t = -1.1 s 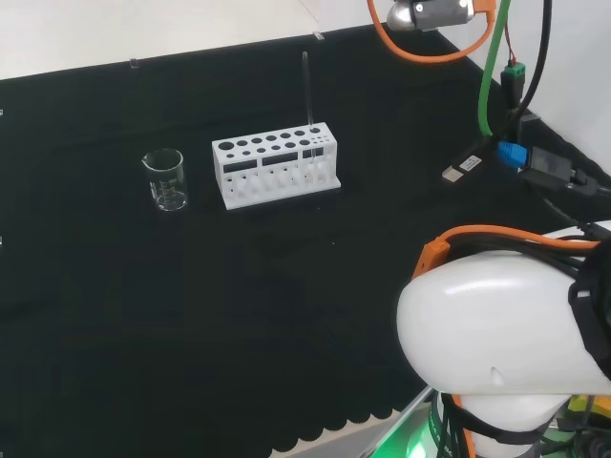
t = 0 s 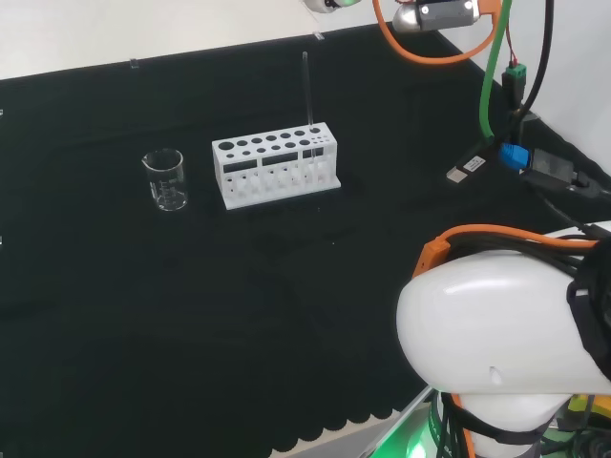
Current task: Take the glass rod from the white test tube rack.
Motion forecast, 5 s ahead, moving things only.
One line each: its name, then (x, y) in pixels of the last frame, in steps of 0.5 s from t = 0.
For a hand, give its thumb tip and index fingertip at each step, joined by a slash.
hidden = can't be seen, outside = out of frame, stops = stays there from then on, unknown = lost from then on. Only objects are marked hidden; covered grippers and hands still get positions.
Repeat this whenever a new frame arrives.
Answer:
five-fingered robot hand: (310, 4)/(323, 0) outside outside outside outside outside outside outside outside (313, 3)/(326, 0) (310, 19)/(322, 0)

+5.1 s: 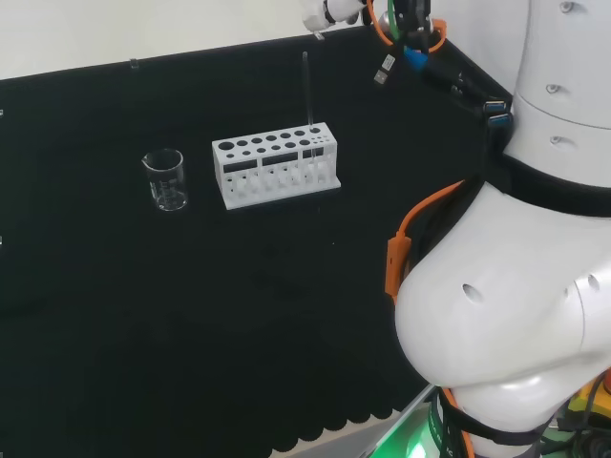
clear glass rod: (310, 115) (310, 115) (310, 115) (310, 115) (310, 115) (310, 115) (310, 115) (311, 110) (314, 106) (316, 92) (314, 74)
five-fingered robot hand: (309, 22)/(321, 0) (307, 32)/(317, 10) (304, 43)/(313, 21) (301, 51)/(310, 31) (296, 60)/(304, 41) (296, 77)/(299, 60) (299, 86)/(299, 73) (298, 78)/(296, 70) (302, 79)/(295, 68) (305, 67)/(292, 53) (303, 51)/(288, 36)

